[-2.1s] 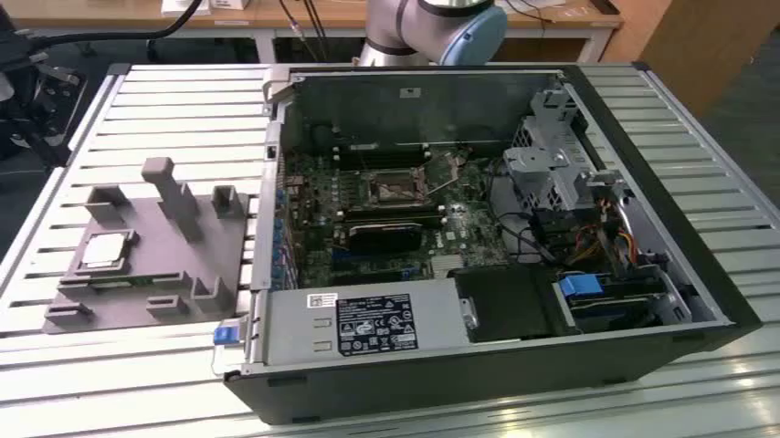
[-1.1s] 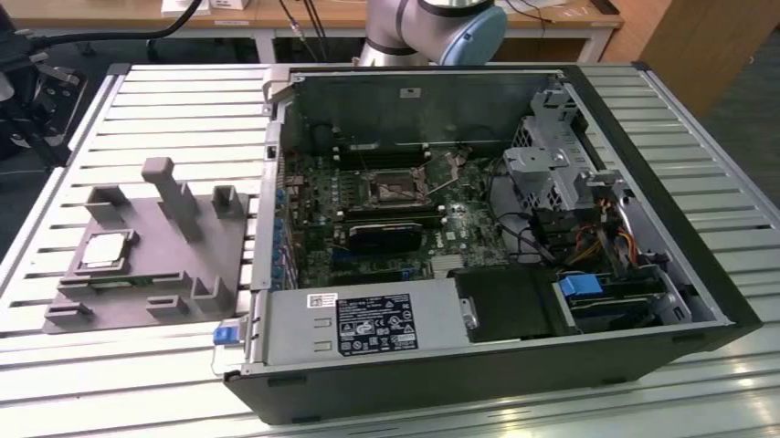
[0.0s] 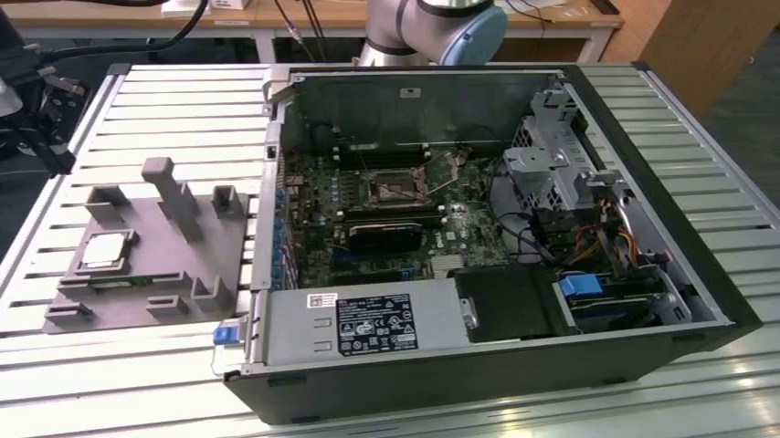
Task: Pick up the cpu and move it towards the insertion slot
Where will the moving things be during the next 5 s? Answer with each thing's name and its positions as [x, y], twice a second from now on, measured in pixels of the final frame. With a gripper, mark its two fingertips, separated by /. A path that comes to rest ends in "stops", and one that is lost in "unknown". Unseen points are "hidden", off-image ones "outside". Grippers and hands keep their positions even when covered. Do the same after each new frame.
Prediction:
gripper: [67, 168]/[67, 168] [71, 174]/[70, 174] [74, 179]/[73, 179] [76, 182]/[76, 182] [75, 186]/[74, 186] [74, 190]/[74, 190] [77, 196]/[77, 196] [80, 201]/[80, 201] [83, 206]/[83, 206] [86, 211]/[86, 211] [87, 216]/[87, 216]

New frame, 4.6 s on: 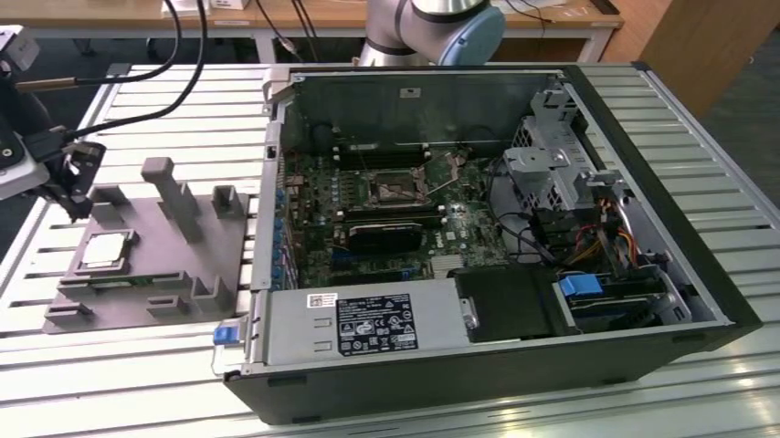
gripper: [86, 212]/[86, 212] [87, 217]/[87, 217] [87, 222]/[87, 222] [89, 227]/[89, 227] [91, 231]/[91, 231] [95, 235]/[95, 235] [97, 238]/[97, 238] [100, 242]/[100, 242] [103, 246]/[103, 246] stops

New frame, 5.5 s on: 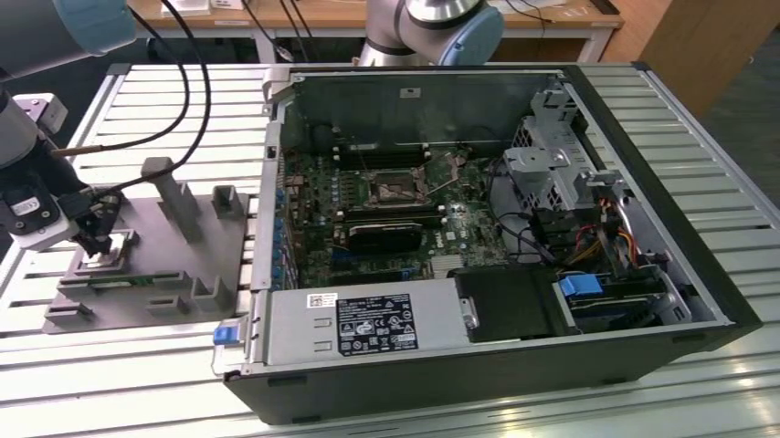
gripper: [106, 249]/[103, 249] [115, 248]/[94, 250] [121, 246]/[86, 250] [123, 246]/[83, 250] [124, 247]/[84, 250] [125, 248]/[85, 251] stops

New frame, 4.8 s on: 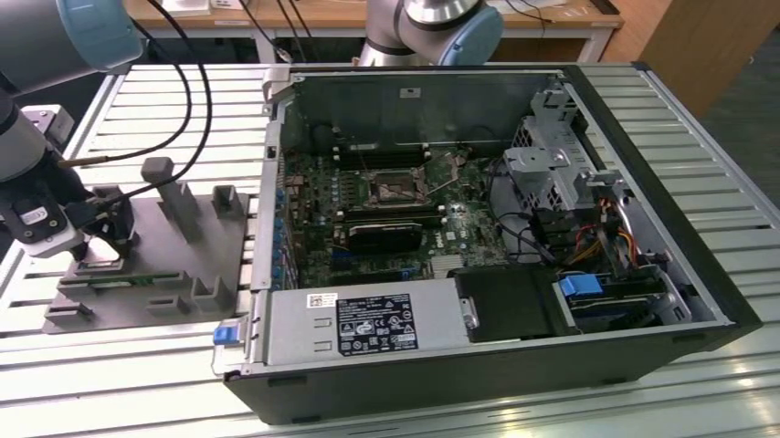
silver square CPU: [105, 249] [102, 248] [98, 244] [94, 240] [87, 234] [83, 229] [75, 221] [68, 214] [61, 206] [54, 199] [47, 191]
gripper: [126, 252]/[90, 255] [124, 250]/[88, 253] [121, 246]/[84, 249] [116, 241]/[79, 244] [112, 236]/[74, 239] [108, 231]/[69, 234] [103, 225]/[63, 228] [95, 216]/[55, 220] [89, 209]/[47, 212] [82, 201]/[39, 204] [75, 192]/[31, 196]

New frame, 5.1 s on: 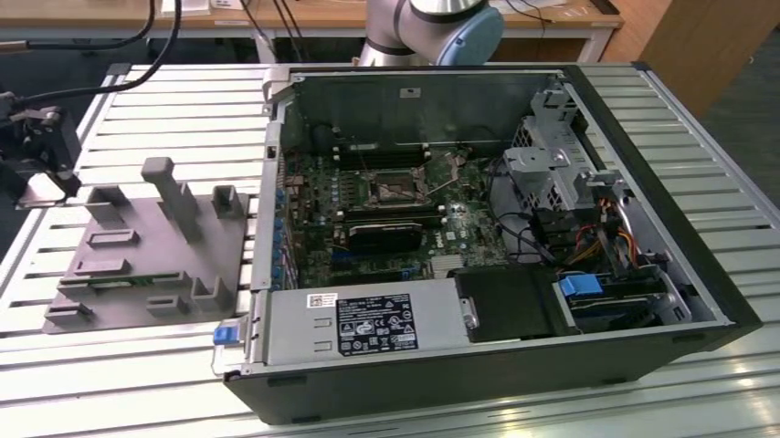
silver square CPU: [45, 190] [37, 181] [28, 172] [20, 163] [12, 154] [4, 145] [0, 137] [0, 132] [2, 131] [7, 130] [24, 129]
gripper: [73, 191]/[29, 194] [66, 182]/[20, 185] [59, 174]/[12, 177] [51, 164]/[3, 168] [43, 155]/outside [34, 144]/outside [26, 134]/outside [22, 130]/outside [23, 130]/outside [34, 129]/outside [51, 129]/outside

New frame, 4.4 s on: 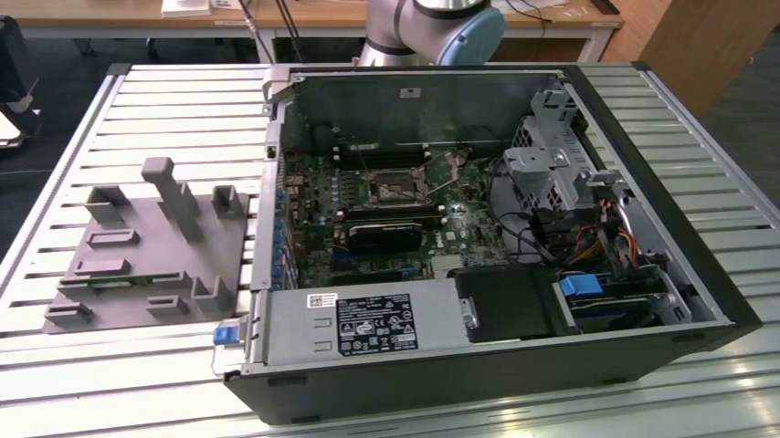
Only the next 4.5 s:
silver square CPU: [4, 130] [21, 129] [38, 128] [55, 127] [73, 126] [95, 126] [118, 125] [140, 124] [164, 123] [188, 122]
gripper: [31, 130]/outside [47, 129]/outside [65, 129]/[13, 132] [84, 128]/[33, 131] [105, 127]/[55, 130] [127, 127]/[77, 130] [148, 126]/[99, 129] [171, 125]/[122, 128] [195, 125]/[147, 127] [218, 124]/[170, 127]

